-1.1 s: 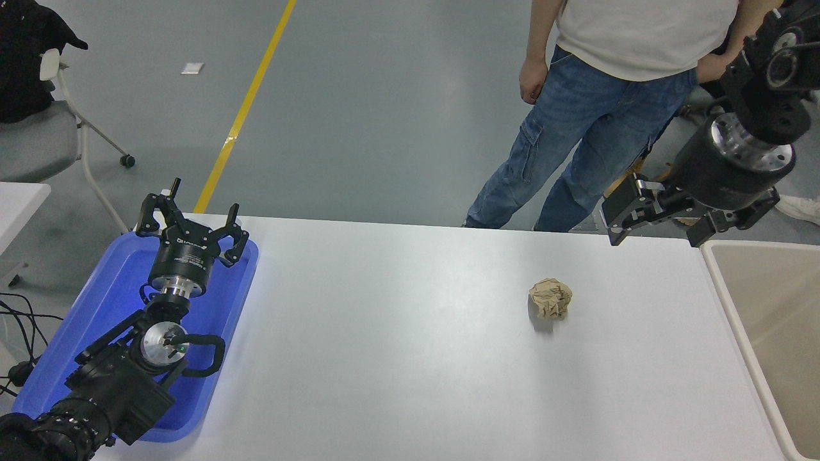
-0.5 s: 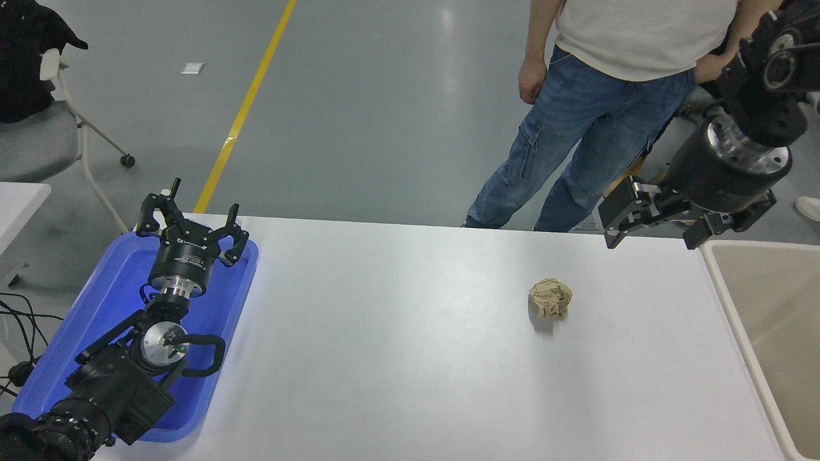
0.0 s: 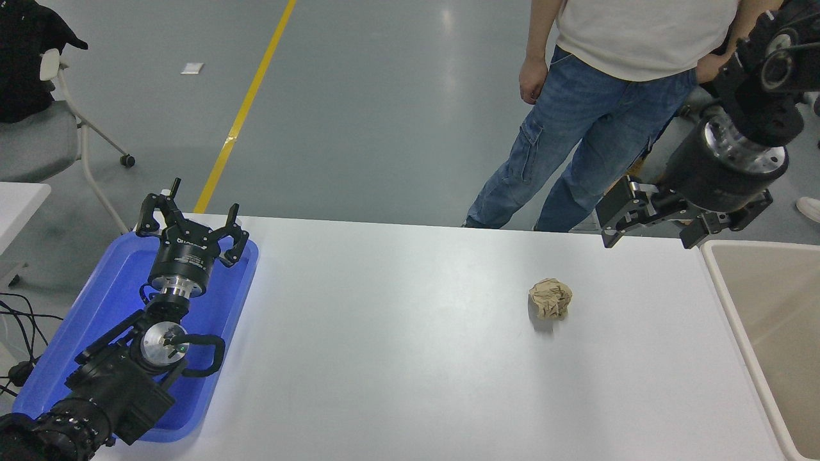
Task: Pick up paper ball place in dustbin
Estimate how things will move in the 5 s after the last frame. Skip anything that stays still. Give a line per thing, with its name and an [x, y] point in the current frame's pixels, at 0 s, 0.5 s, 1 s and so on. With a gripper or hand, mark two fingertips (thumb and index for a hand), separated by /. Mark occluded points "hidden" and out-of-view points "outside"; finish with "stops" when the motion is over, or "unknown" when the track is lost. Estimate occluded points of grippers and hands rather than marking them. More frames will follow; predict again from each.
crumpled brown paper ball: [550, 298] [550, 298] [550, 298] [550, 298] [550, 298] [550, 298] [550, 298] [550, 298] [544, 297] [543, 288] [585, 265]
robot's right gripper: [611, 240]/[683, 241] [607, 241]/[679, 243] [607, 217]/[678, 219] [587, 190]/[648, 194] [550, 220]/[602, 225] [531, 254]/[578, 259] [532, 270]/[577, 277] [533, 283]/[577, 291] [546, 295]/[547, 295] [544, 287]/[544, 287] [594, 261]/[594, 261]

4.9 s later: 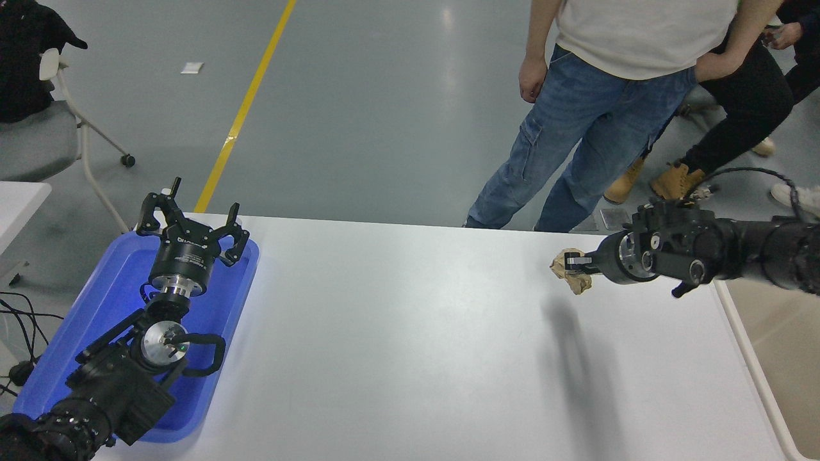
crumpled brown paper ball: [573, 270] [634, 242] [685, 212] [706, 197] [769, 191] hidden hidden hidden hidden hidden hidden
left hand: [539, 95]/[532, 101] [539, 96]/[532, 102] [538, 95]/[531, 101] [537, 94]/[529, 100] [538, 93]/[530, 100] [551, 93]/[543, 101] [590, 87]/[580, 101] [548, 56]/[536, 68] [548, 26]/[541, 35] [602, 74]/[593, 81] [655, 128]/[644, 136]
right hand: [698, 61]/[693, 79] [698, 61]/[693, 79] [697, 61]/[692, 78] [695, 60]/[690, 78] [696, 60]/[691, 77] [673, 40]/[669, 59] [577, 1]/[570, 15] outside [674, 23]/[671, 44] [755, 52]/[753, 75] outside
robot's right gripper: [582, 266]/[582, 266] [646, 238]/[646, 238] [696, 212]/[696, 212] [717, 193]/[717, 193] [783, 188]/[783, 188] outside outside outside outside [817, 311]/outside [801, 237]/[819, 285]

